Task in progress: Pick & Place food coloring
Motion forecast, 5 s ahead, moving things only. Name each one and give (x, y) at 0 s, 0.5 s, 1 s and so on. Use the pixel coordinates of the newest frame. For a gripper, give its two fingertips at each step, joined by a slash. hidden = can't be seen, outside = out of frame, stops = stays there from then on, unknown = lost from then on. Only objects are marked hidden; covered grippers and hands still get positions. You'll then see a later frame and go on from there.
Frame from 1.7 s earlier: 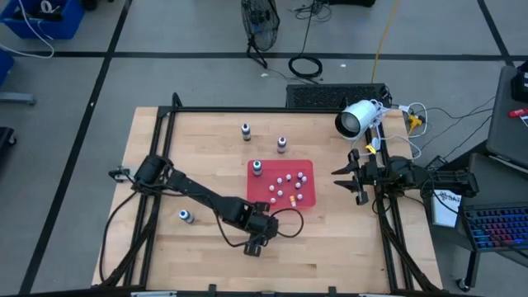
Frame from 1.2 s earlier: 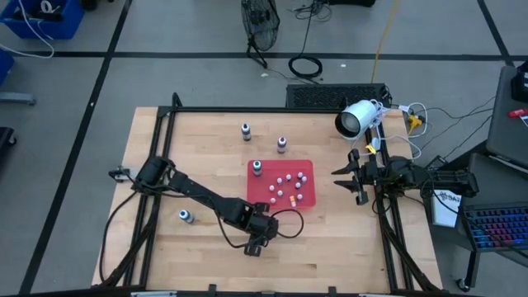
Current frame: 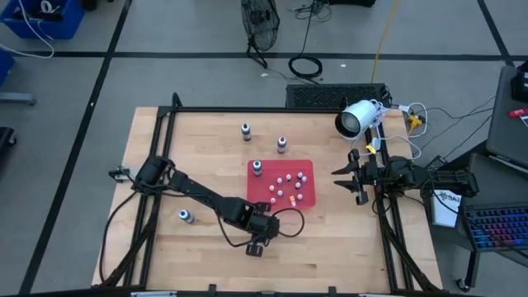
robot's left gripper: (270, 232)/(270, 237) (273, 226)/(272, 229) (275, 173)/(275, 177) (275, 179)/(276, 182) (275, 177)/(276, 183) (279, 173)/(279, 181) (276, 133)/(280, 143) (281, 128)/(286, 139) (279, 134)/(283, 144) stops

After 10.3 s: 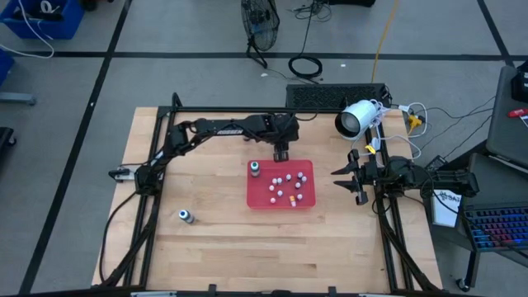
robot's left gripper: (286, 137)/(287, 143) (272, 146)/(273, 154) (264, 188)/(265, 196) (261, 190)/(263, 198) (261, 194)/(261, 201) (265, 189)/(267, 206) (242, 143)/(251, 157) (237, 123)/(247, 132) (246, 123)/(254, 134) (241, 120)/(250, 130) (240, 127)/(248, 137)

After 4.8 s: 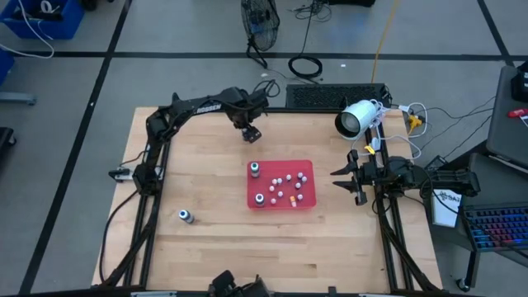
dark food coloring bottle: (246, 132) (246, 132) (246, 132) hidden hidden hidden hidden hidden hidden hidden (271, 172)
robot's left gripper: (239, 126)/(248, 136) (240, 126)/(248, 136) (242, 127)/(247, 134) (242, 131)/(245, 137) (266, 159)/(267, 167) (269, 165)/(270, 172) (269, 168)/(271, 175) (270, 168)/(272, 175) (269, 161)/(272, 174) (253, 160)/(257, 174) (211, 185)/(220, 199)

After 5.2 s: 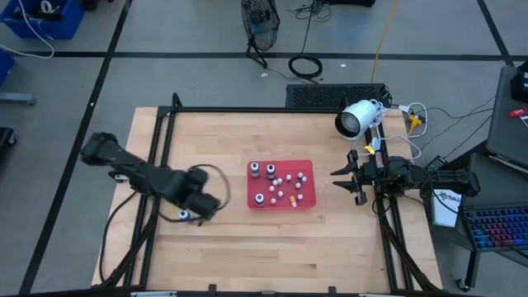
blue food coloring bottle: (186, 216) hidden hidden hidden hidden (233, 181) hidden hidden hidden hidden (260, 186)
robot's left gripper: (192, 193)/(206, 201) (181, 208)/(196, 213) (180, 216)/(194, 221) (181, 216)/(195, 222) (183, 217)/(192, 221) (206, 198)/(212, 203) (247, 169)/(251, 176) (255, 176)/(258, 183) (255, 184)/(258, 190) (254, 178)/(261, 193) (240, 142)/(250, 167)

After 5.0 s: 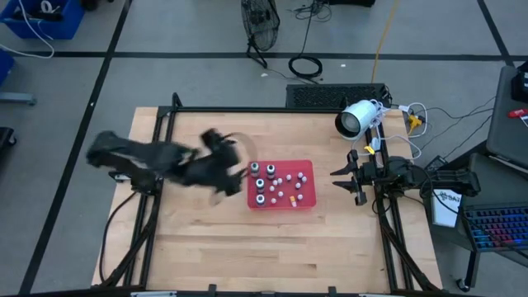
robot's left gripper: (240, 142)/(250, 167) (223, 160)/(232, 181) (219, 162)/(223, 181) (209, 160)/(212, 179) (205, 159)/(207, 179) stops

